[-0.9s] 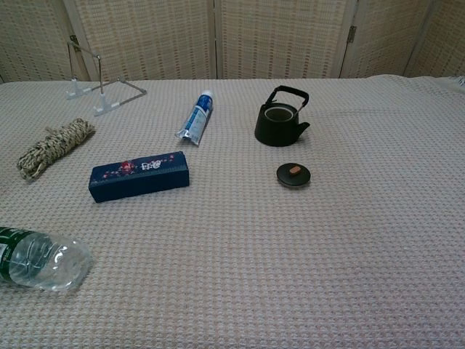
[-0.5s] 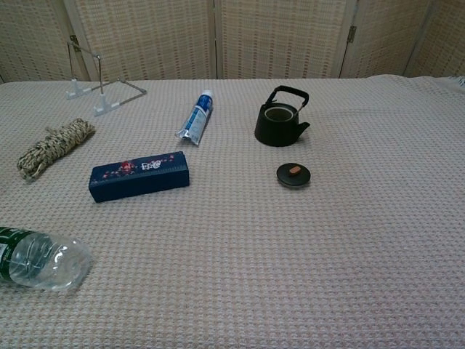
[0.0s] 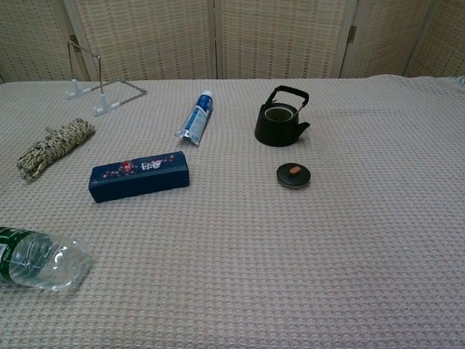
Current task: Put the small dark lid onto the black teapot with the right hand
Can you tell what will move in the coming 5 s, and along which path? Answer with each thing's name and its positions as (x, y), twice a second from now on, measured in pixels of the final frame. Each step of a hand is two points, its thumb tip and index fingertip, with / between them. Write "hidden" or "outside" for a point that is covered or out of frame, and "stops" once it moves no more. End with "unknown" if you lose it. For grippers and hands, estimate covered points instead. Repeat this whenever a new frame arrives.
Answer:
small dark teapot lid with brown knob: (294, 175) (294, 175) (294, 175) (294, 175) (294, 175) (294, 175) (295, 176) (295, 137) (290, 106) (283, 103) (280, 110)
right robot hand: outside (424, 151)/(384, 94) (325, 169)/(283, 119) (317, 183)/(280, 142) (309, 193)/(278, 161) (304, 191)/(278, 166) (302, 189)/(280, 168) (301, 148)/(280, 128) (294, 118)/(276, 98) (289, 113)/(270, 94) (289, 118)/(265, 90)

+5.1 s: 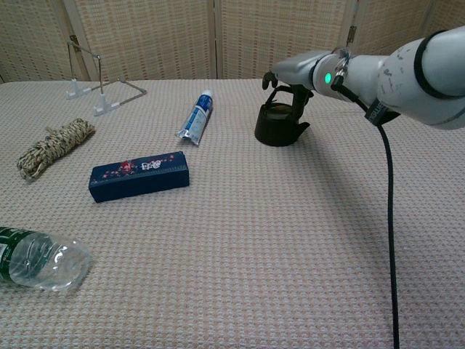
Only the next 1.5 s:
right robot hand: (289, 119)/(264, 88) (296, 124)/(270, 90) (295, 139)/(266, 102) (346, 117)/(316, 74)

